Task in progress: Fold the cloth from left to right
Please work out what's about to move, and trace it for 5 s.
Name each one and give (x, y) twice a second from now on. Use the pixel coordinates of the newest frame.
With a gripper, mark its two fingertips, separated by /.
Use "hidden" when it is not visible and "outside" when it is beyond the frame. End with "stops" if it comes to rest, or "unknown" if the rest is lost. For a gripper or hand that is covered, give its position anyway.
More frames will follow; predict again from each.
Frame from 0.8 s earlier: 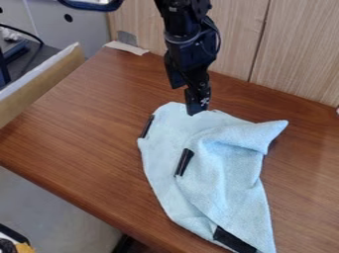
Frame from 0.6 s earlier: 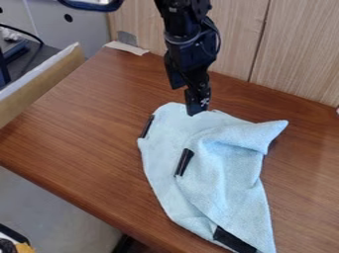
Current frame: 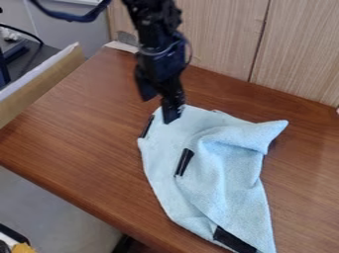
light blue cloth: (211, 170) (211, 170) (207, 167) (204, 165) (190, 158) (180, 151) (189, 153) (197, 162) (204, 172) stops
black robot gripper: (147, 99)/(169, 122) (124, 120)/(148, 137) (130, 127)/(146, 138) (137, 134)/(145, 140) (130, 122)/(137, 126) (131, 106)/(138, 109) (169, 109)/(176, 113) (192, 138)/(198, 144) (215, 167)/(221, 174) (213, 164)/(228, 185) (212, 162)/(233, 192)

